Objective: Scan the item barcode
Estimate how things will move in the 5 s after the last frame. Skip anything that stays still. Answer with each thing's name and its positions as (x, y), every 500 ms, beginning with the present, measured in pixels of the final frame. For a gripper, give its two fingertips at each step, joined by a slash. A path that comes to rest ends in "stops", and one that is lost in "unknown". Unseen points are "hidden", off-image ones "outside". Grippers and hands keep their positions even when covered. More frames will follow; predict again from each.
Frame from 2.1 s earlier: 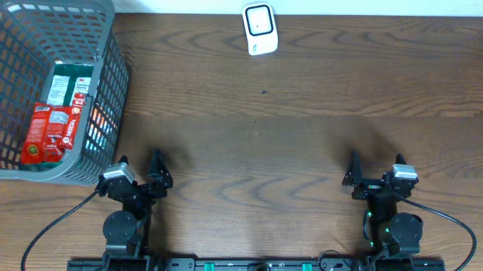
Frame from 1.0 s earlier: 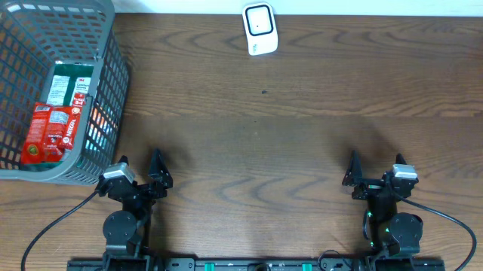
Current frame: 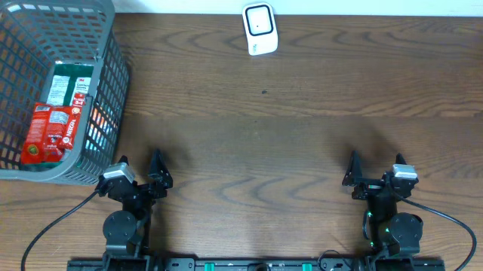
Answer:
robot's left gripper: (120, 159)/(149, 149) (120, 159)/(149, 149) (120, 159)/(149, 149) (120, 159)/(149, 149) (120, 159)/(149, 149) (120, 159)/(149, 149) (120, 159)/(149, 149) (125, 158)/(155, 149) (138, 155)/(167, 151) (132, 145)/(163, 145) (122, 108)/(159, 102)
robot's right gripper: (355, 152)/(396, 156) (355, 152)/(396, 156) (355, 152)/(396, 156) (355, 152)/(396, 156) (355, 152)/(396, 156) (355, 152)/(396, 156) (355, 152)/(396, 156) (355, 152)/(395, 156) (353, 152)/(393, 155) (348, 154)/(387, 154) (369, 125)/(413, 130)

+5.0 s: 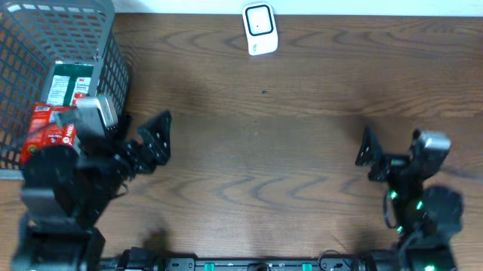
small orange and white tissue pack: hidden (97, 126) (97, 126) (97, 126) (97, 126) (97, 126) (97, 126) (97, 126) hidden (101, 91) (214, 103)
robot's left gripper: (122, 108)/(159, 102) (58, 77)/(109, 65) outside/(47, 59) outside/(26, 75) (19, 107)/(52, 88) (53, 111)/(81, 93) (78, 123)/(97, 109) (91, 121)/(94, 119) (35, 96)/(39, 92) (62, 63)/(67, 59) (231, 99)/(237, 99)
robot's right gripper: (369, 125)/(413, 130) (372, 92)/(421, 98) (406, 96)/(452, 115) (417, 96)/(461, 119) stops

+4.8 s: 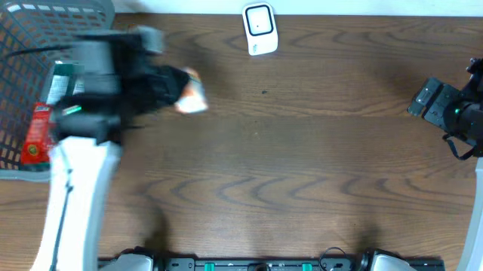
small orange and white tissue pack: (189, 91) (250, 121) (274, 132) stops
robot's left gripper: (178, 77)/(184, 75) (271, 114)/(277, 115) (250, 105)/(274, 107) (201, 117)/(202, 117) (246, 112)/(248, 112) (268, 133)/(269, 133) (268, 133)/(269, 133) (264, 121)/(267, 122) (264, 119)/(267, 120) (261, 123)/(264, 123) (258, 126)/(262, 127)
robot's right gripper: (417, 97)/(461, 120) (417, 97)/(461, 120) (417, 97)/(461, 120) (418, 86)/(461, 110) (369, 112)/(388, 122) (345, 127)/(363, 136) (312, 139)/(327, 145) (300, 139)/(317, 144) (296, 143)/(313, 148) (293, 145)/(308, 150) (283, 133)/(296, 138)

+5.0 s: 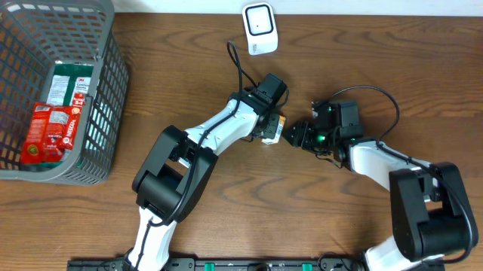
robot's left gripper: (258, 126)/(262, 127) (258, 126)/(262, 127) (258, 126)/(263, 127) (260, 117)/(265, 118) (265, 132)/(269, 133) (263, 132)/(268, 133) (263, 132)/(267, 133) (263, 132)/(267, 133) (251, 116)/(269, 119) (222, 106)/(244, 107) (221, 111)/(244, 113)
robot's right gripper: (283, 133)/(296, 138) (279, 126)/(293, 132) (273, 129)/(288, 135) (284, 131)/(298, 139) (283, 135)/(296, 142) (277, 139)/(288, 143) (282, 140)/(285, 141) (283, 140)/(284, 140) (290, 144)/(290, 144) (348, 141)/(348, 141) (367, 135)/(367, 135)

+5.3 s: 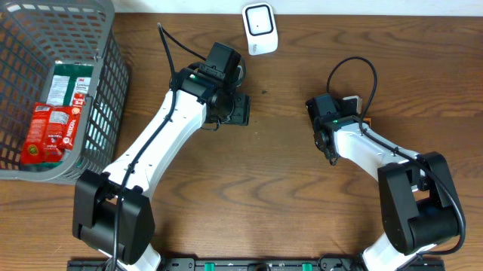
red Nescafe stick sachet: (72, 121) (72, 121) (72, 121) (72, 121) hidden hidden (72, 121) (72, 121) (72, 121) hidden (70, 109)
robot's left gripper: (221, 111)/(244, 113) (221, 111)/(244, 112) (218, 113)/(245, 114) (231, 114)/(232, 114) (170, 76)/(177, 74) (8, 56)/(33, 33) (14, 100)/(42, 83) (49, 125)/(77, 115) (66, 129)/(88, 121) (79, 126)/(81, 126) (56, 101)/(57, 100)
robot's right gripper: (364, 135)/(365, 135) (353, 135)/(372, 134) (344, 110)/(380, 108) (374, 112)/(413, 123) (392, 113)/(430, 130) stops

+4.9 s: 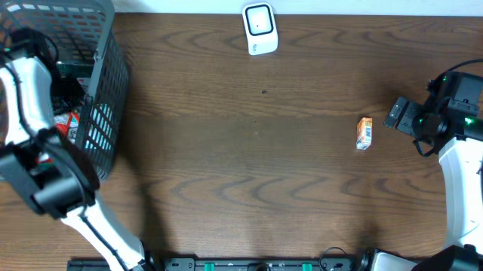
red Nescafe stick sachet: (70, 110) (75, 108) (85, 111) (76, 107) (54, 94) (32, 80) (78, 81) (227, 104) (300, 139) (299, 149) (298, 150)
robot's left gripper: (66, 111)/(67, 111) (49, 96)/(51, 95) (52, 111)/(71, 97) (76, 126)/(91, 113) (82, 119)/(83, 118) (24, 85)/(25, 84) (55, 78)/(57, 77) (224, 108)/(226, 108) (297, 141)/(301, 141) (292, 124)/(298, 125) (276, 141)/(277, 141)

